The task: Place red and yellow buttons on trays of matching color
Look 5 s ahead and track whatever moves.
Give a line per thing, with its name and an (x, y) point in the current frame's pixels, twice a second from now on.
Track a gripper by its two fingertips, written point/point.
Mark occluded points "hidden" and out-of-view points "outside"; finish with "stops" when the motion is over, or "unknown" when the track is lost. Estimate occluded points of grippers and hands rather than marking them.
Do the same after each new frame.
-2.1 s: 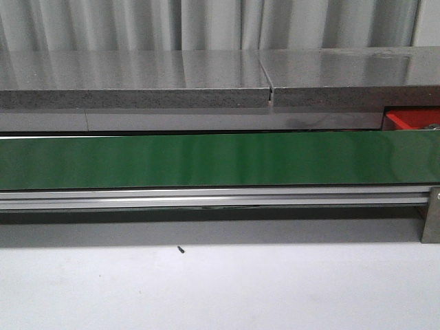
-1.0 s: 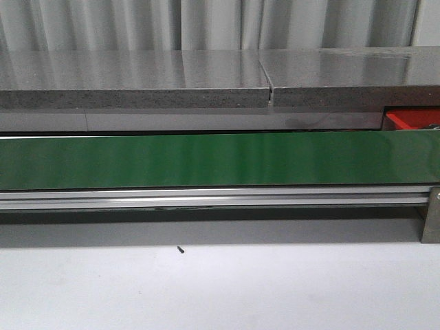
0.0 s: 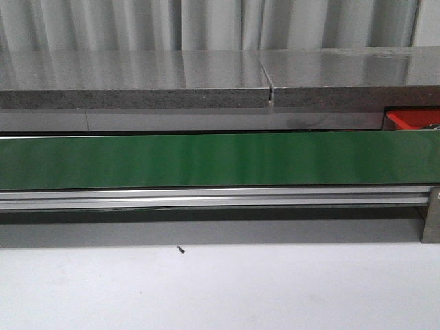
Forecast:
yellow push button: hidden hidden hidden hidden hidden hidden (2, 138) (15, 138) (32, 137) (52, 137) (73, 136)

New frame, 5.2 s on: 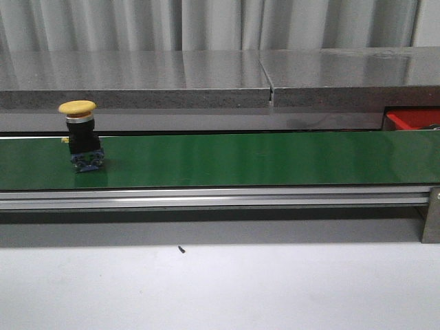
yellow push button: (82, 136) (103, 136) (124, 135) (143, 135) (160, 135) (178, 134) (195, 134) (213, 134) (219, 130) (233, 120) (316, 109)
red push button: hidden hidden hidden hidden hidden hidden (15, 138) (31, 138) (52, 137) (73, 137) (94, 137)
robot's right gripper: outside outside outside outside outside (401, 30)/outside (287, 61)/(324, 55) (227, 109)/(259, 105) (211, 116)/(234, 114) (217, 99)/(239, 98) (311, 96)/(335, 95)

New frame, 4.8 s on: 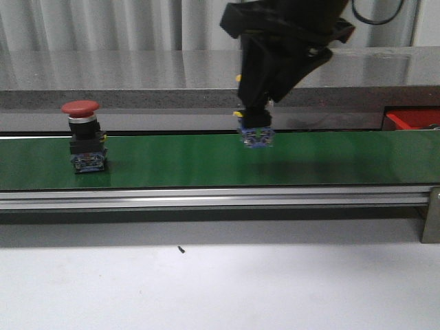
yellow push button: (255, 110) (407, 107) hidden hidden hidden hidden hidden hidden hidden hidden hidden
red push button: (85, 137) (106, 136) (125, 136) (144, 135) (161, 135) (178, 135) (198, 135) (212, 134) (224, 134) (237, 134) (242, 130)
robot's right gripper: (253, 94)/(276, 93) (410, 91)/(436, 92) outside outside outside outside outside (366, 83)/(401, 86) (298, 119)/(332, 117) (229, 132)/(260, 127) (223, 131)/(243, 128)

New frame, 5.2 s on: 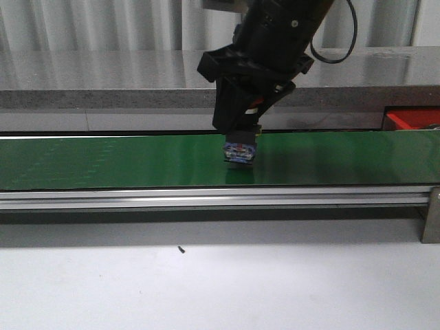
red push button: (244, 128) (328, 77) hidden hidden hidden hidden hidden hidden hidden hidden hidden
robot's right gripper: (223, 124)/(243, 121) (299, 68)/(319, 68) (428, 56)/outside outside outside outside outside outside outside outside outside

